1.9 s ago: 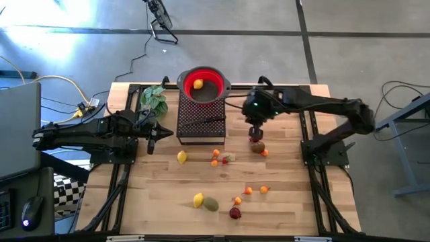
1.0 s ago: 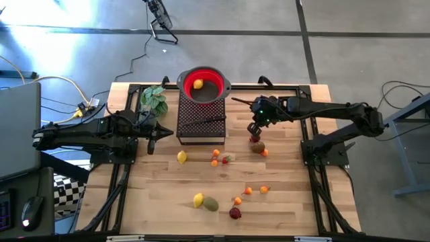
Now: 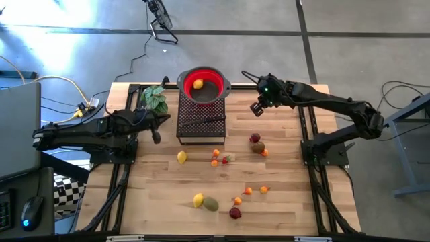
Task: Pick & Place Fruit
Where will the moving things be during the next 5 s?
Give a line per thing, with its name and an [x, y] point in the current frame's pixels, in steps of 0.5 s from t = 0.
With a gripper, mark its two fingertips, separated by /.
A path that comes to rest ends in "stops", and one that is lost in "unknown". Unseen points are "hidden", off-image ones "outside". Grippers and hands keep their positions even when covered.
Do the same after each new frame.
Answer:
robot's left gripper: [170, 116]/[170, 116] [160, 117]/[160, 117] stops
robot's right gripper: [258, 99]/[258, 99] [257, 100]/[257, 100] [252, 110]/[252, 110] [253, 110]/[255, 108] [252, 120]/[256, 110] [256, 129]/[261, 120] [252, 132]/[260, 126] [251, 142]/[259, 135] [250, 141]/[257, 134] stops

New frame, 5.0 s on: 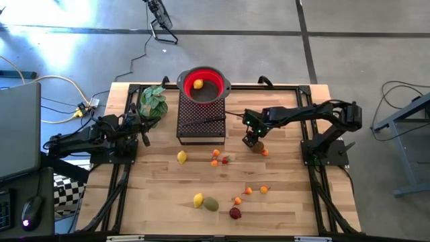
dark red pomegranate: hidden hidden hidden hidden [222, 89] [210, 78] [207, 77] [207, 79] [206, 80] hidden [208, 95]
robot's right gripper: [250, 139]/[255, 134] [243, 132]/[248, 127] [234, 108]/[239, 102] [231, 96]/[236, 89] [218, 94]/[222, 86] [207, 81]/[211, 74] [207, 80]/[211, 74] [204, 79]/[207, 72] [205, 84]/[209, 77] [208, 84]/[212, 77] [208, 86]/[213, 75]

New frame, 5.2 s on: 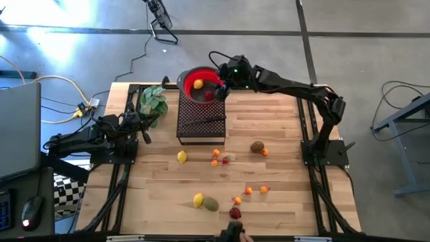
robot's right gripper: [212, 84]/[217, 75] [232, 97]/[235, 91] [243, 108]/[244, 106] [248, 120]/[248, 120] [255, 131]/[255, 131] [256, 139]/[257, 139] [264, 142]/[264, 142] [266, 143]/[268, 136] [260, 149]/[262, 134] [260, 151]/[259, 137] [257, 152]/[256, 139]

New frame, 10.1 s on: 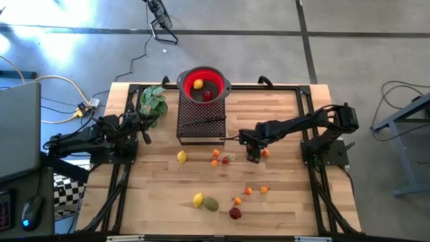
brown kiwi: hidden hidden hidden hidden [227, 110] [217, 84] [207, 76] [207, 81] [207, 84] [209, 87] [210, 88]
robot's right gripper: [251, 151]/[254, 142] [248, 151]/[251, 143] [249, 151]/[252, 143] [240, 144]/[243, 135] [224, 113]/[228, 103] [215, 84]/[220, 74] [202, 81]/[207, 71] [205, 85]/[210, 76] [204, 87]/[209, 78] [206, 86]/[213, 74] [228, 99]/[231, 90]

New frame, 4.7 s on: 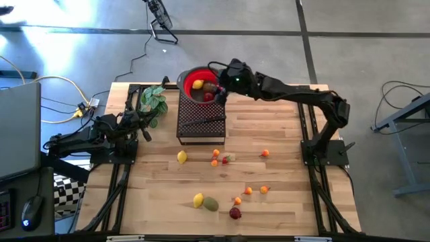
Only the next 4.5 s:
robot's right gripper: [212, 85]/[218, 73] [239, 109]/[241, 103] [245, 123]/[246, 122] [255, 137]/[255, 137] [257, 139]/[257, 139] [252, 135]/[252, 135] [249, 134]/[249, 134] [248, 139]/[248, 139] [255, 149]/[255, 147] [258, 158]/[256, 147]

